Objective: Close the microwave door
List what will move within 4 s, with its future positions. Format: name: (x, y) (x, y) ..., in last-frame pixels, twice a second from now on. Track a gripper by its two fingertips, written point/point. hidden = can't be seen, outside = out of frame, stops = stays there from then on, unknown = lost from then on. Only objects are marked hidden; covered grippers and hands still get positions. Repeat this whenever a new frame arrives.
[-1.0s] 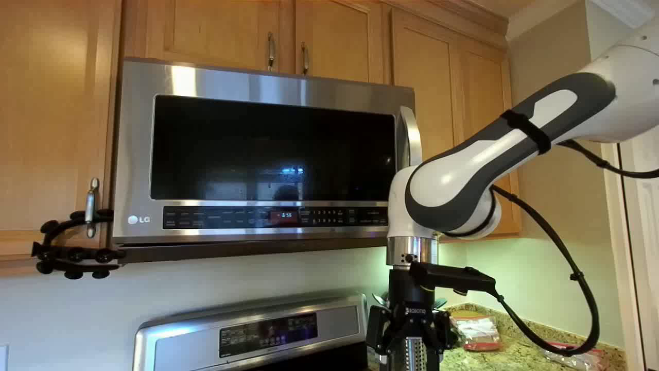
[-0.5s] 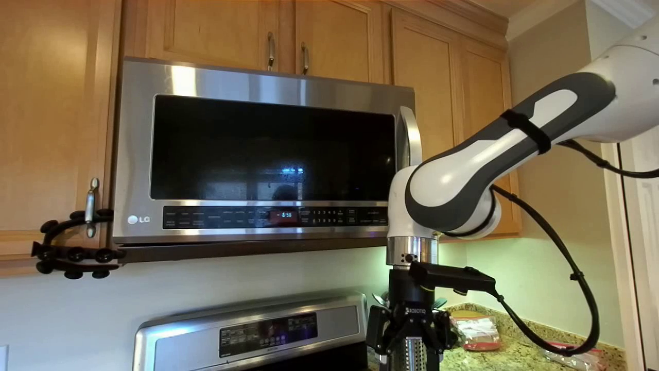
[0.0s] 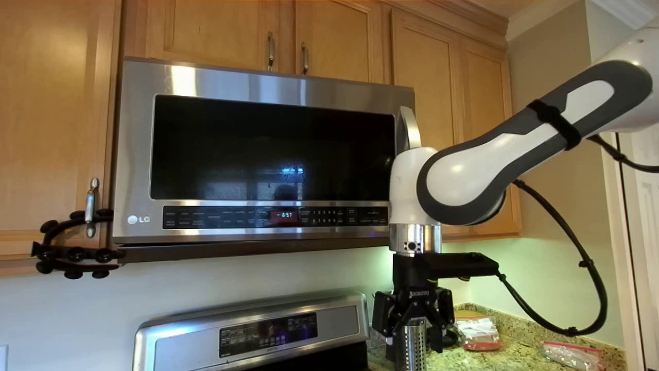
black robot gripper: (388, 358)/(437, 361) (395, 301)/(429, 299) (396, 245)/(420, 249) (394, 190)/(410, 202) (392, 187)/(405, 200) (389, 187)/(401, 200) (385, 189)/(395, 203) (378, 192)/(388, 206) (372, 194)/(381, 207)

